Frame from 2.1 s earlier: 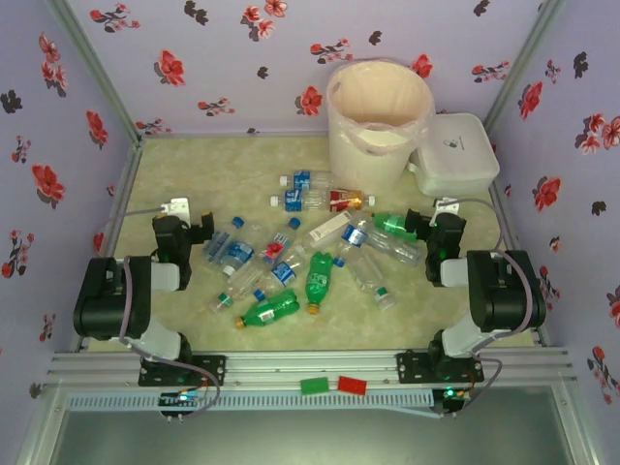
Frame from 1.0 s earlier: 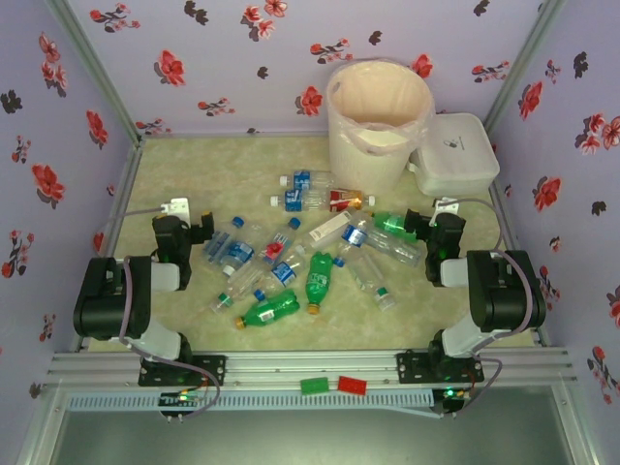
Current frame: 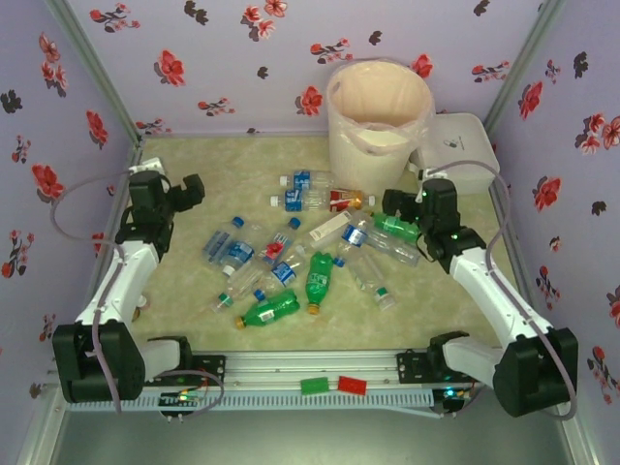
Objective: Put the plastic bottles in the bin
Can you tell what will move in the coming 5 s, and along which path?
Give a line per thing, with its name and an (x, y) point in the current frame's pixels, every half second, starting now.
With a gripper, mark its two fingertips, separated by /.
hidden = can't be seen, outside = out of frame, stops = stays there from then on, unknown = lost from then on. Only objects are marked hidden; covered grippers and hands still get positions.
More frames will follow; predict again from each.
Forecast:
clear bottle with blue label and blue cap: (353, 239) (353, 239) (353, 239) (353, 238) (353, 227) (358, 180) (378, 102) (382, 98) hidden hidden hidden
robot's left gripper: (158, 191)/(192, 180) (225, 203)/(253, 189) (233, 209)/(262, 197) (232, 213)/(260, 200) (232, 215)/(260, 201) (233, 212)/(261, 198) (232, 212)/(261, 200) (227, 224)/(256, 213) (226, 224)/(256, 212) (210, 224)/(240, 211) (189, 242)/(220, 229)
robot's right gripper: (393, 194)/(427, 199) (359, 219)/(391, 231) (345, 218)/(371, 234) (346, 223)/(364, 234) (351, 213)/(367, 222) (348, 175)/(365, 179) (378, 71)/(397, 77) (379, 70)/(396, 76) (367, 74)/(398, 85) (380, 73)/(417, 84) (373, 157)/(411, 167)

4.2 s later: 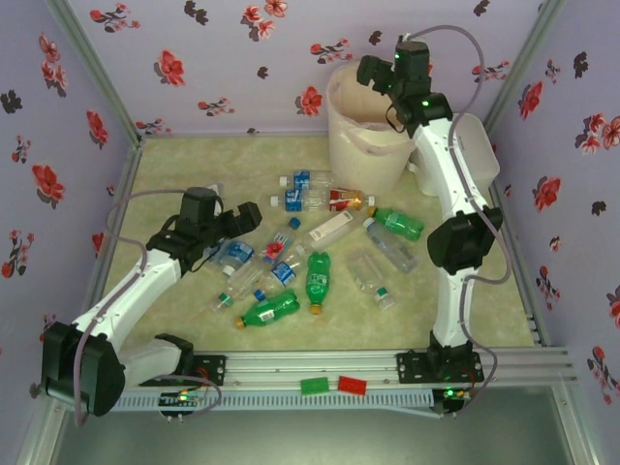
bluish clear bottle with blue cap: (222, 240) (222, 240) (222, 240) (222, 240) (216, 236) (209, 231) (233, 158) (299, 95) (350, 75) (366, 91) hidden
robot's left gripper: (226, 223)/(255, 212) (195, 228)/(226, 213) (191, 245)/(223, 235) (198, 251)/(228, 243) (202, 250)/(226, 244) (205, 245)/(217, 242) (211, 186)/(224, 182) (292, 89)/(305, 87) (354, 91)/(364, 89) (356, 92)/(371, 89) (351, 88)/(377, 84)
robot's right gripper: (369, 65)/(403, 77) (377, 103)/(416, 114) (368, 182)/(404, 193) (355, 208)/(389, 219) (343, 217)/(374, 229) (349, 212)/(380, 225) (382, 204)/(411, 220) (373, 213)/(402, 229) stops

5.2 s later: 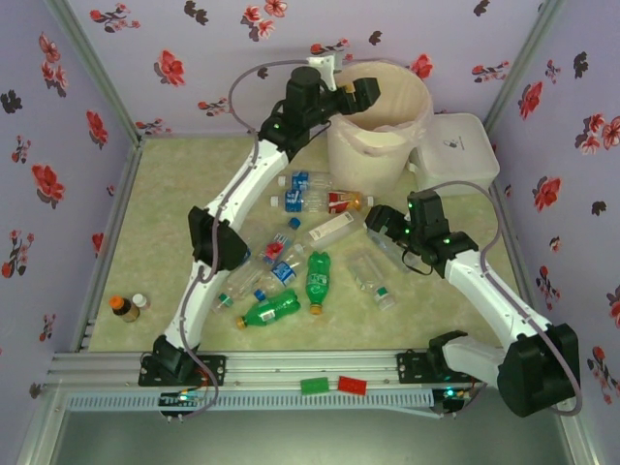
clear bottle with green neck band: (370, 278) (370, 278) (370, 278) (370, 278) (370, 267) (369, 241) (390, 152) (394, 87) hidden hidden hidden
robot's left gripper: (349, 87)/(376, 82) (329, 83)/(358, 84) (266, 183)/(297, 182) (243, 242)/(273, 237) (244, 242)/(274, 237) (239, 237)/(270, 229) (241, 238)/(272, 232) (237, 243)/(269, 238) (234, 246)/(265, 241) (232, 248)/(264, 243) (226, 244)/(259, 240)
robot's right gripper: (373, 217)/(401, 233) (363, 230)/(393, 242) (349, 257)/(383, 257) (348, 268)/(378, 263) (355, 272)/(374, 268) (354, 237)/(372, 236) (383, 126)/(401, 131) (395, 53)/(411, 62) (378, 63)/(393, 71) (370, 57)/(396, 73) (377, 71)/(410, 85)

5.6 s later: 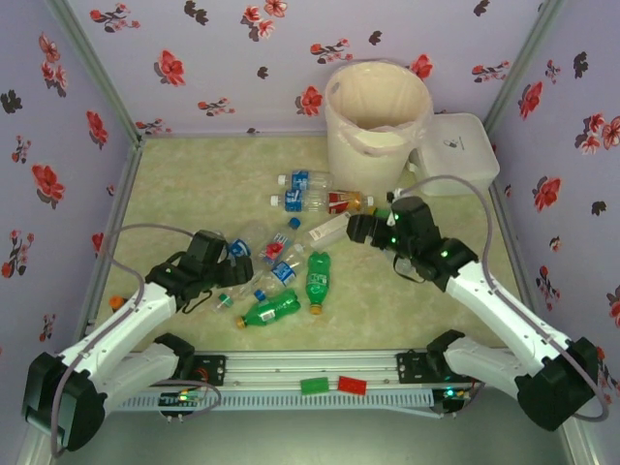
clear bottle with green neck band: (240, 284) (240, 284) (243, 290) (240, 289) (235, 284) (267, 216) (308, 132) (344, 82) hidden hidden hidden
robot's left gripper: (211, 273)/(245, 266) (220, 288)/(252, 282) (227, 290)/(259, 285) (231, 287)/(255, 284) (228, 283)/(247, 280) (236, 231)/(255, 228) (293, 129)/(312, 129) (344, 60)/(362, 60) (362, 75)/(378, 77) (353, 76)/(384, 79) (341, 69)/(374, 77)
robot's right gripper: (354, 222)/(386, 227) (343, 238)/(375, 245) (338, 236)/(370, 242) (336, 239)/(368, 244) (335, 239)/(367, 244) (343, 241)/(377, 246) (350, 248)/(384, 253) (346, 252)/(379, 255) (343, 251)/(377, 254) (353, 248)/(387, 252) (370, 245)/(404, 252)

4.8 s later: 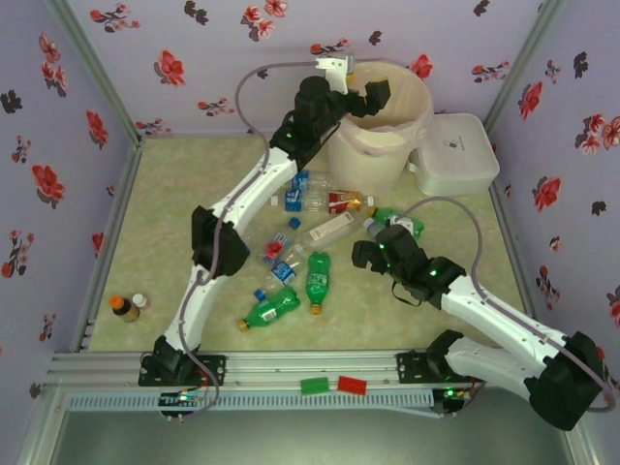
unlabelled clear bottle with white cap: (390, 246) (390, 246) (390, 246) (388, 247) (385, 248) (381, 249) (386, 230) (411, 174) (396, 102) (378, 69) hidden
robot's left gripper: (353, 74)/(385, 79) (305, 103)/(338, 115) (255, 205)/(287, 210) (234, 232)/(265, 226) (235, 230)/(265, 222) (235, 231)/(264, 222) (232, 230)/(261, 220) (220, 235)/(249, 225) (207, 243)/(236, 231) (200, 251)/(229, 239) (198, 255)/(228, 243)
robot's right gripper: (362, 248)/(396, 253) (380, 242)/(414, 249) (370, 235)/(404, 237) (368, 251)/(401, 248) (370, 256)/(394, 253) (374, 255)/(388, 253) (375, 237)/(390, 238) (402, 183)/(417, 185) (385, 107)/(400, 111) (368, 76)/(384, 80) (352, 83)/(386, 90)

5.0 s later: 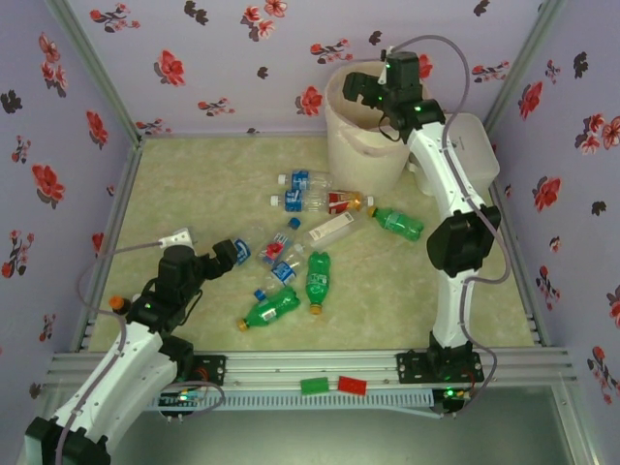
green bottle with yellow cap: (270, 308) (270, 308) (270, 308) (270, 308) (271, 308) (274, 310) (275, 309) (289, 261) (325, 139) (360, 77) (369, 75)
robot's left gripper: (198, 255)/(228, 243) (202, 248)/(232, 237) (234, 253)/(263, 251) (250, 289)/(278, 294) (254, 309)/(282, 317) (260, 314)/(285, 323) (263, 313)/(284, 321) (277, 265)/(300, 272) (307, 144)/(332, 152) (346, 76)/(370, 85) (360, 83)/(381, 87)
robot's right gripper: (352, 83)/(386, 91) (373, 108)/(408, 115) (374, 210)/(406, 217) (370, 240)/(400, 251) (359, 240)/(388, 250) (358, 237)/(387, 247) (357, 237)/(386, 247) (364, 236)/(394, 249) (380, 233)/(409, 248) stops

